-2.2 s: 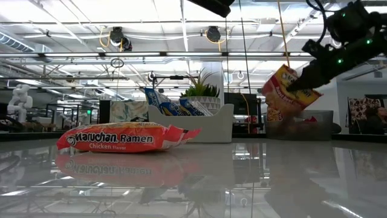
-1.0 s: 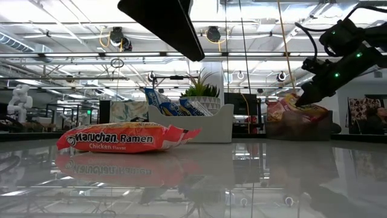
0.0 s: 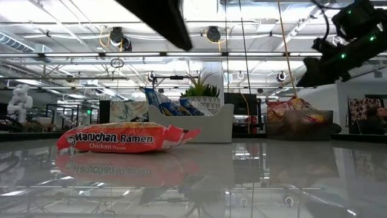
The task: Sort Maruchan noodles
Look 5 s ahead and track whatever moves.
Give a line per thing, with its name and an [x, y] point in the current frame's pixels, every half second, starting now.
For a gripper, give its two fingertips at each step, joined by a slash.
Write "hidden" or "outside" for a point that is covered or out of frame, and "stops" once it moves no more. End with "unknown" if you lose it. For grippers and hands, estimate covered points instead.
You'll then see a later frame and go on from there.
orange Maruchan chicken ramen packet: [125, 137] [125, 137] [125, 137] [125, 138] [125, 139] [137, 139] [153, 139] [147, 135] [144, 115] [124, 95] [115, 88]
robot's left gripper: [192, 49]/[186, 46] [172, 17]/[158, 2] [124, 78]/[116, 76] [54, 136]/[48, 143] [58, 155]/[49, 166] [85, 156]/[83, 166] [103, 152]/[101, 156] [99, 146]/[99, 146] [104, 90]/[103, 90] [93, 46]/[93, 46] [95, 38]/[95, 38]
robot's right gripper: [297, 84]/[304, 84] [281, 59]/[283, 68] [282, 39]/[280, 52] [278, 23]/[275, 39] [277, 8]/[273, 28] outside/[271, 0] outside outside [278, 3]/[274, 26] [281, 36]/[274, 58] [219, 18]/[213, 43]

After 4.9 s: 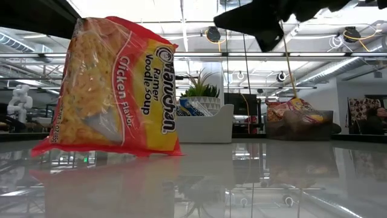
orange Maruchan chicken ramen packet: [115, 90] [115, 83] [108, 78] [106, 79] [109, 77] [128, 68] [148, 55] [156, 64] [161, 79] [165, 86] [168, 91]
robot's left gripper: [95, 38]/[95, 38] [100, 26]/[100, 26] [101, 11]/[101, 11] [92, 12]/[91, 13] [78, 14]/[60, 4] outside [142, 1]/outside [161, 29]/[161, 22] [159, 42]/[159, 37] [154, 64]/[155, 60] [153, 76]/[152, 71]
robot's right gripper: [223, 9]/[217, 35] [189, 78]/[193, 98] [160, 82]/[161, 109] [128, 82]/[132, 101] [127, 85]/[129, 95] [134, 69]/[137, 76] [149, 53]/[151, 57] [163, 79]/[164, 79] [165, 83]/[165, 83] [165, 84]/[166, 84] [170, 92]/[171, 93]

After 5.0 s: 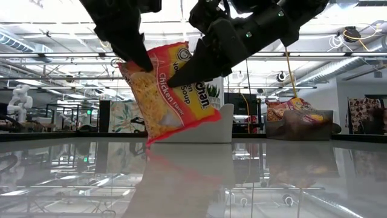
orange Maruchan chicken ramen packet: [168, 91] [168, 91] [168, 91] [168, 92] [160, 90] [119, 65] [38, 5] hidden hidden hidden hidden
robot's left gripper: [153, 76]/[152, 71] [163, 88]/[166, 80] [161, 98]/[162, 96] [163, 97]/[162, 97] [158, 97]/[157, 97] [120, 73]/[113, 71] outside outside outside outside outside
robot's right gripper: [170, 92]/[171, 93] [170, 91]/[171, 92] [170, 91]/[171, 92] [170, 92]/[171, 92] [180, 80]/[180, 79] [245, 9]/[237, 21] outside outside outside outside outside

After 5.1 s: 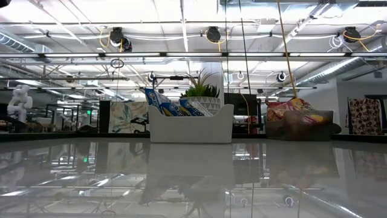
robot's left gripper: outside outside outside outside outside [50, 2]/outside outside [93, 49]/[65, 11] outside outside outside

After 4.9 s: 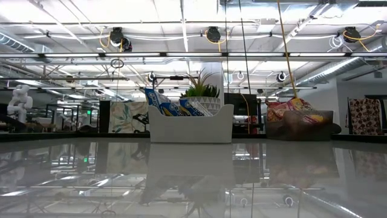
robot's left gripper: outside outside [168, 8]/outside [197, 34]/outside [186, 60]/[177, 29] [172, 57]/[154, 21] [176, 59]/[160, 26] [179, 61]/[166, 30] [180, 61]/[167, 30] [181, 60]/[168, 29] [182, 62]/[170, 33]
robot's right gripper: outside outside outside outside outside outside outside outside outside outside [350, 83]/[345, 103]

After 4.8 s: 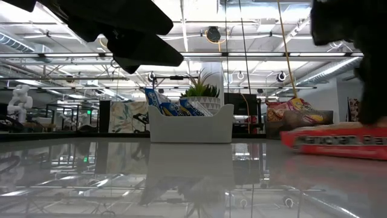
orange Maruchan chicken ramen packet: [349, 141] [345, 140] [341, 139] [342, 140] [345, 140] [339, 139] [329, 137] [314, 136] [298, 136] [289, 117] [287, 84]
robot's left gripper: [183, 61]/[171, 31] [179, 62]/[165, 32] [177, 61]/[164, 29] [183, 62]/[172, 32] [183, 61]/[173, 30] [187, 64]/[180, 35] [187, 66]/[180, 37] [186, 66]/[180, 37] [188, 63]/[182, 32] [190, 63]/[186, 37] [188, 80]/[192, 60]
robot's right gripper: [368, 138]/[368, 141] outside outside outside outside outside outside outside [383, 157]/[368, 157] [337, 141]/[337, 141] [285, 64]/[285, 64]

